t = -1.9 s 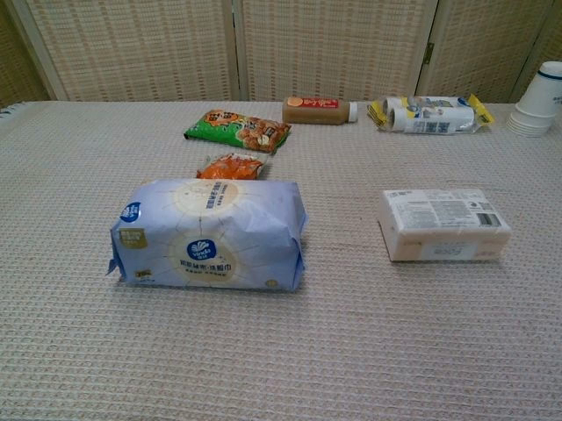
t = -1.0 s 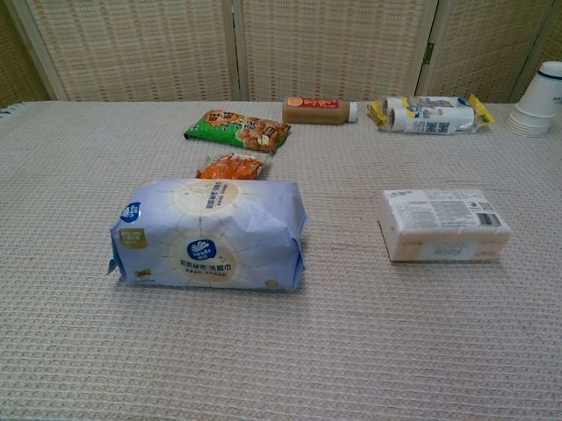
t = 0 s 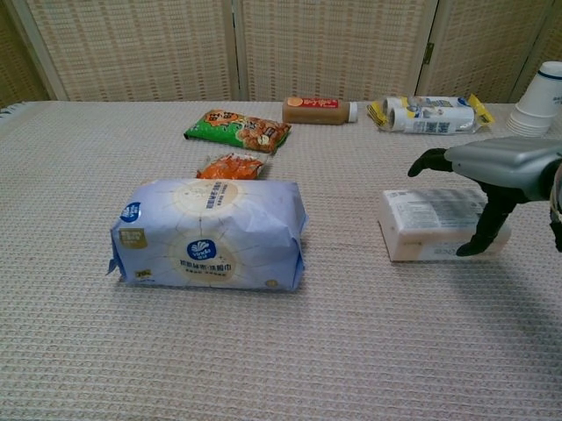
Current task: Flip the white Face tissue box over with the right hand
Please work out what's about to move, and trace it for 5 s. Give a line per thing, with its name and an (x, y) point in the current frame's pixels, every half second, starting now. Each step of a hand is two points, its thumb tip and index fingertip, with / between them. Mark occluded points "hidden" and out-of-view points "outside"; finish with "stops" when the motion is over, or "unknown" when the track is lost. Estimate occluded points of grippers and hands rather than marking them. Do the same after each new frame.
white and peach Face tissue box: (443, 225) (441, 225) (443, 226) (436, 212) (432, 191) (451, 177) (461, 187) (464, 194) (463, 201) (472, 205) (479, 206)
right robot hand: (458, 253)/(409, 175) (439, 259)/(399, 188) (425, 259)/(393, 197) (412, 239)/(392, 179) (407, 204)/(404, 147) (447, 177)/(443, 124) (464, 187)/(462, 132) (467, 196)/(469, 142) (468, 206)/(465, 146) (472, 213)/(463, 141) (489, 203)/(471, 133)

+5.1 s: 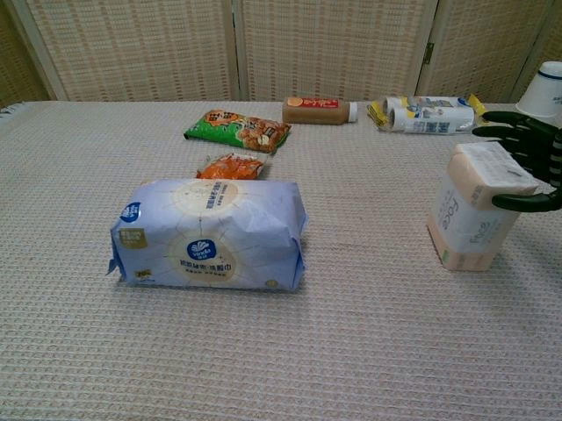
white and peach Face tissue box: (479, 206) (479, 206) (479, 206) (479, 206) (479, 206) (479, 206) (479, 206) (479, 206) (476, 204) (470, 195) (458, 169)
right robot hand: (493, 200)/(473, 132) (506, 118)/(488, 18) (500, 138)/(451, 42) (509, 171)/(443, 87) (523, 189)/(460, 112) (517, 205)/(457, 132) (508, 206)/(452, 134) (501, 203)/(450, 136) (496, 199)/(455, 142) (489, 190)/(456, 137) (479, 165)/(454, 111)

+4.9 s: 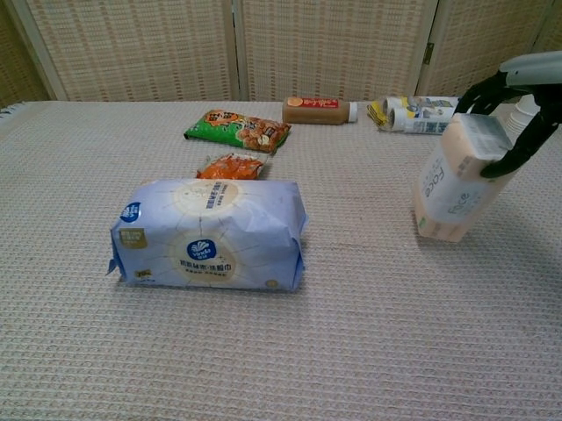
white and peach Face tissue box: (463, 177) (437, 139) (454, 158) (450, 184) (438, 208) (436, 222) (449, 231) (453, 235) (455, 237) stops
right robot hand: (482, 174)/(453, 118) (469, 129)/(456, 82) (494, 157)/(479, 107) (495, 190)/(478, 135) (483, 214)/(462, 162) (480, 234)/(456, 177) (491, 250)/(468, 194) (496, 256)/(472, 201) (498, 260)/(470, 204) (502, 262)/(469, 202) (512, 257)/(474, 183)

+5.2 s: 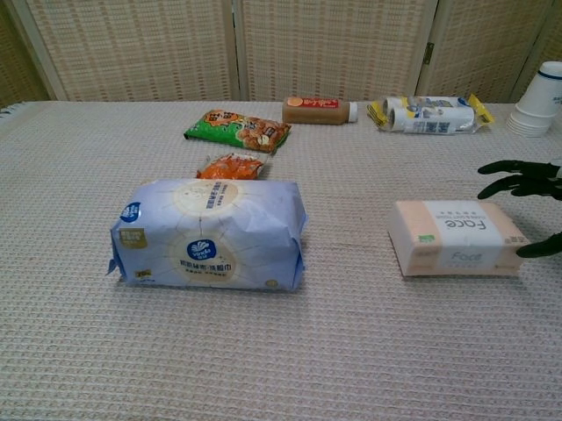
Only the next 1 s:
robot's right hand: (506, 235) outside outside

